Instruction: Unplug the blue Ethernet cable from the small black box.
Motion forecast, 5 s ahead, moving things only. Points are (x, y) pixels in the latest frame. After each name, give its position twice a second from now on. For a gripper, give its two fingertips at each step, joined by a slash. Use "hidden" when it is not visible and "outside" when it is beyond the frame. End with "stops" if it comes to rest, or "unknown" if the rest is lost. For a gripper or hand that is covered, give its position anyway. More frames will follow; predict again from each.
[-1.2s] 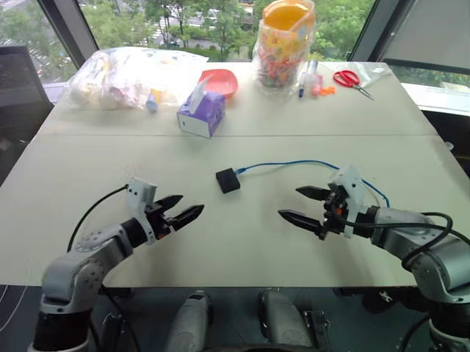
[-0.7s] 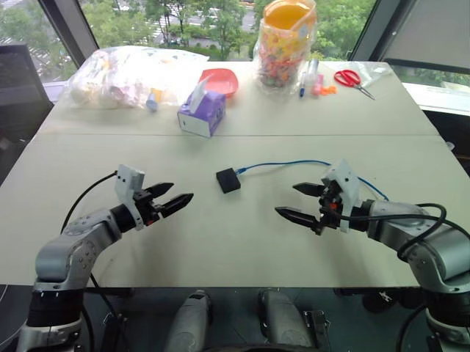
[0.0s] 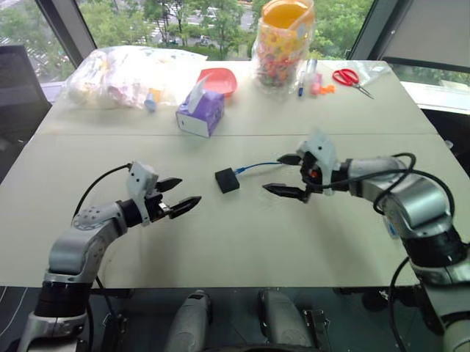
small black box: (228, 180) (223, 181) (218, 176) (216, 162) (217, 156) (210, 168) (205, 175) (203, 180) (204, 181) (205, 185) (203, 188)
blue Ethernet cable: (330, 166) (326, 164) (321, 165) (320, 167) (321, 169) (316, 173) (314, 176) (313, 178) (314, 179) (314, 181) (316, 183)
left gripper: (182, 180)/(202, 197) (175, 175)/(196, 192) (174, 177)/(195, 193) (184, 171)/(201, 187) (201, 159)/(211, 173) (212, 159)/(217, 170) (209, 168)/(211, 174) (207, 171)/(209, 179) (209, 172)/(210, 179) (209, 176)/(210, 183) (207, 180)/(209, 187)
right gripper: (276, 160)/(262, 186) (248, 156)/(241, 181) (234, 160)/(231, 176) (232, 155)/(231, 159) (234, 146)/(233, 150) (228, 154)/(228, 162) (229, 155)/(226, 170) (229, 159)/(222, 176) (222, 169)/(217, 182) (223, 174)/(219, 185) (228, 178)/(225, 183)

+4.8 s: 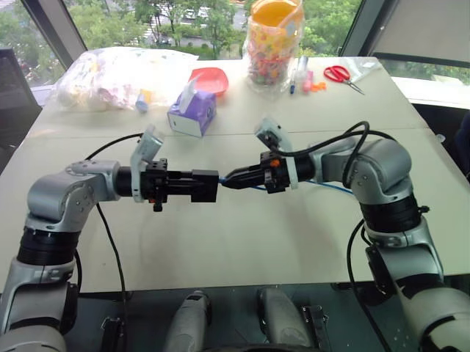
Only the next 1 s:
blue Ethernet cable: (314, 183) (319, 183) (342, 173)
right gripper: (223, 178)/(221, 183) (234, 177)/(231, 183) (272, 155)/(271, 158)

